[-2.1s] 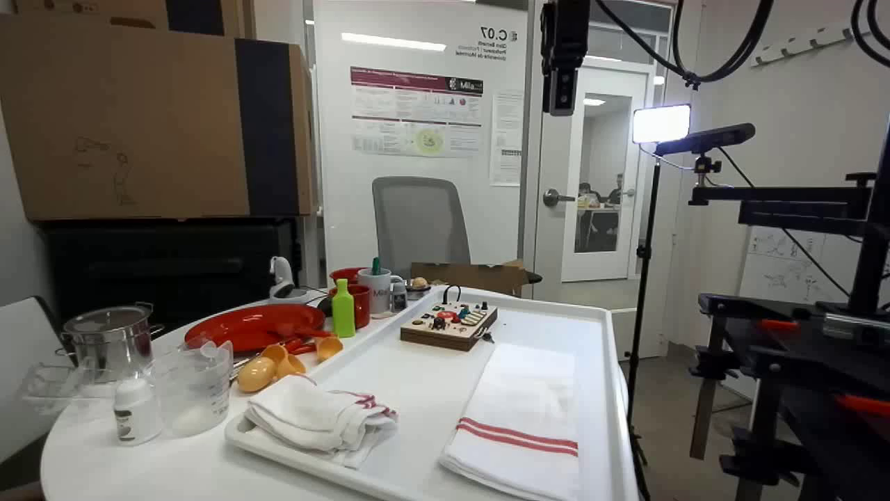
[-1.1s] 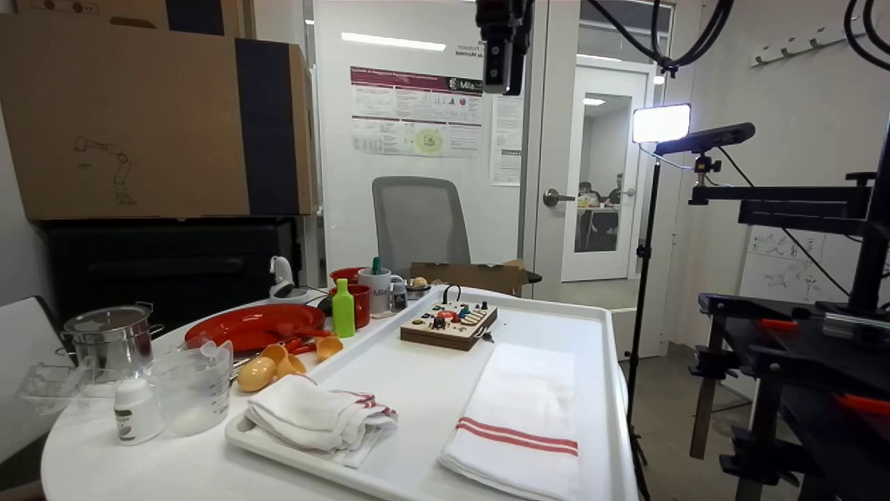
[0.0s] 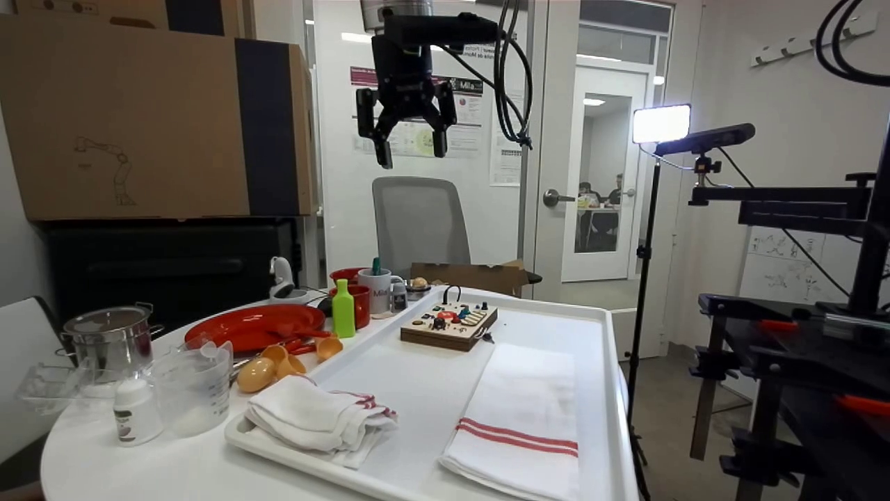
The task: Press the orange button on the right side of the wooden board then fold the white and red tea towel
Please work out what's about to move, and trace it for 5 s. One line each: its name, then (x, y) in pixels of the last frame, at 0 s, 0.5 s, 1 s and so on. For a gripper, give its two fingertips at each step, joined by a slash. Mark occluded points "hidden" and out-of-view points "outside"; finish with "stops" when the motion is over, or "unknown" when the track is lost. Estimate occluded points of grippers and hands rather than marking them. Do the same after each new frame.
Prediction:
gripper: (436, 157)/(386, 168) (417, 148)/(362, 158) (430, 169)/(383, 178) (480, 201)/(443, 212) (486, 209)/(450, 221) (486, 213)/(451, 224) (490, 229)/(459, 237) (477, 245)/(457, 250) (464, 256)/(463, 256) (468, 268)/(468, 268) (471, 277)/(471, 277)

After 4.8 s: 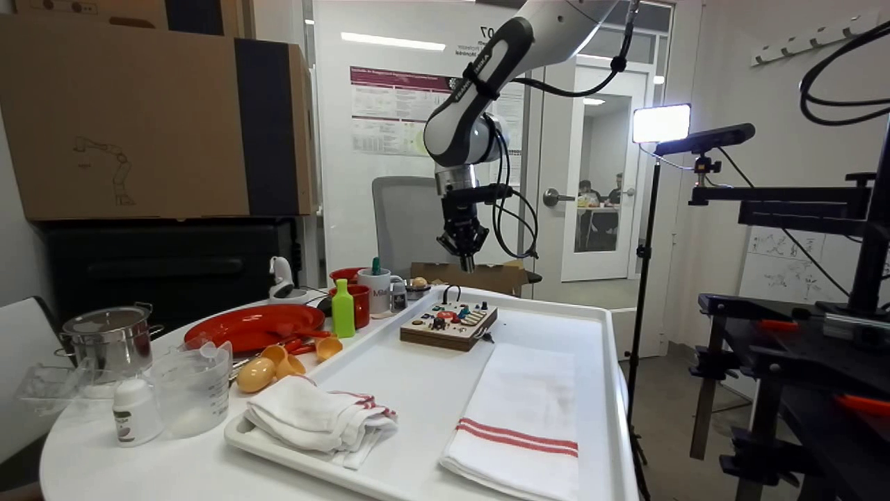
gripper: (470, 273)/(469, 273) (472, 278)/(472, 278) (473, 282)/(472, 282) (474, 294)/(474, 294) (468, 291)/(468, 291) (467, 297)/(467, 297) (466, 297)/(466, 297) (467, 299)/(467, 300) stops

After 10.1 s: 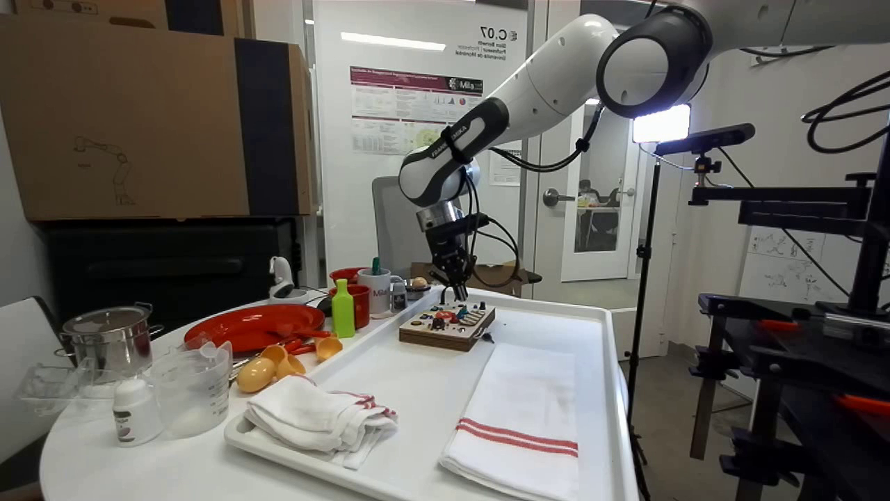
gripper: (465, 301)/(465, 301) (464, 300)/(464, 300) (464, 305)/(464, 305) (463, 305)/(462, 305) (451, 285)/(451, 285) (441, 275)/(441, 275) (439, 278)/(439, 278) (432, 277)/(431, 278) (433, 277)/(433, 277) (435, 275)/(435, 275) (443, 265)/(442, 265)

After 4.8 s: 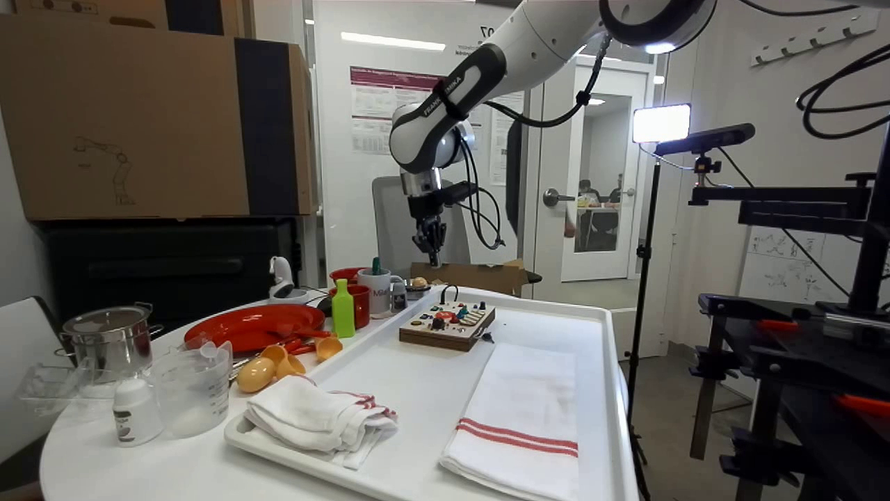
gripper: (438, 268)/(438, 268) (455, 265)/(455, 265) (458, 266)/(458, 266) (471, 268)/(471, 268) (495, 255)/(491, 257) (509, 241)/(499, 252) (506, 258)/(495, 271) (523, 251)/(502, 266) (529, 248)/(506, 263) (524, 277)/(505, 292) (537, 309)/(530, 325)

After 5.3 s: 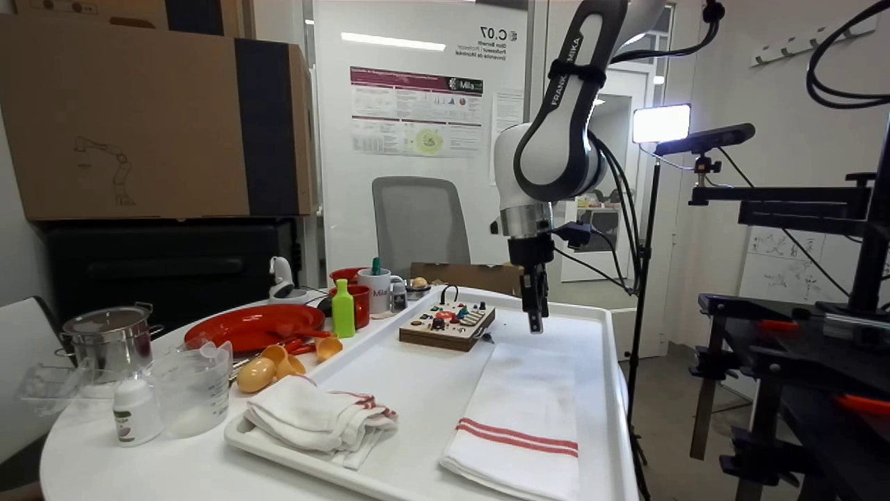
gripper: (542, 318)/(537, 334) (535, 324)/(530, 341) (530, 333)/(523, 350) (528, 344)/(522, 357) (520, 350)/(519, 353) (517, 345)/(516, 347) (514, 338)/(514, 339) (510, 364)/(510, 365) (509, 366)/(509, 368) (506, 371)/(507, 373) (496, 391)/(496, 393)

